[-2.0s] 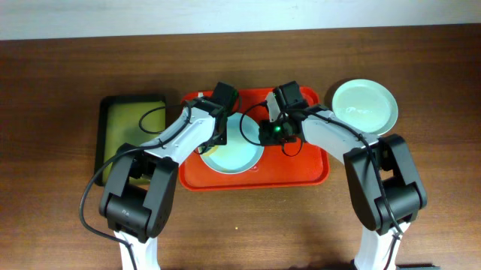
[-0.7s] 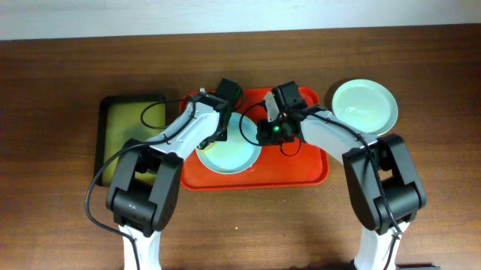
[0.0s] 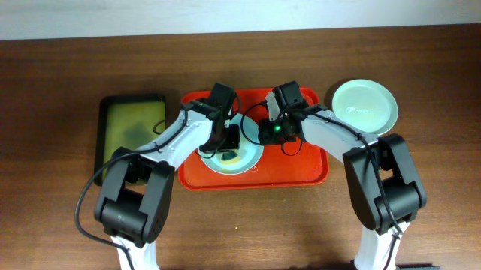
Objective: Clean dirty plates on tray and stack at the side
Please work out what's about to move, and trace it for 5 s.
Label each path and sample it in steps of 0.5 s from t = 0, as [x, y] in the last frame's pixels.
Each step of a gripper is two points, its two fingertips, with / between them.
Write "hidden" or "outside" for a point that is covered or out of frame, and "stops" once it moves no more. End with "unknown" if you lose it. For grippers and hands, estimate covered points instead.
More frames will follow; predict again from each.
light blue plate: [230, 144] [226, 142] [228, 143] [242, 131] [253, 109] [261, 97] [270, 101] [374, 92] [365, 107] stops
green and yellow sponge: [229, 156] [208, 151] [177, 127] [148, 140] [132, 142] stops
robot's left gripper: [230, 147]/[230, 147] [196, 139]/[196, 139] [173, 117]/[173, 117] [125, 134]/[125, 134] [124, 136]/[139, 125] [109, 117]/[139, 94] stops
robot's right gripper: [261, 137]/[261, 137] [257, 138]/[257, 138] [259, 135]/[259, 135] [259, 110]/[259, 110] [260, 90]/[260, 89] [246, 95]/[246, 95] [300, 87]/[300, 87] [408, 104]/[408, 104] [375, 108]/[396, 123] [324, 127]/[360, 135] [285, 162]/[322, 159]

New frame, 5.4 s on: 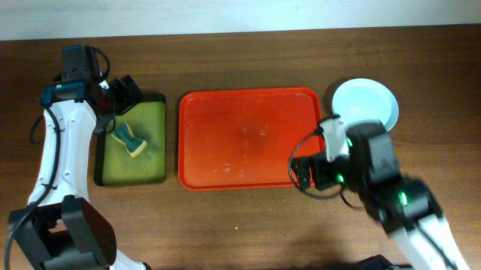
robot's left gripper: [109, 118]/[139, 95] [109, 118]/[139, 95] [109, 118]/[139, 95] [109, 118]/[139, 95] [110, 120]/[140, 97] [111, 126]/[152, 118] [111, 166]/[156, 165] [116, 169]/[159, 167] [113, 173]/[155, 169] stops
robot's right gripper: [287, 158]/[321, 146] [309, 175]/[346, 156] [328, 166]/[368, 158] stops

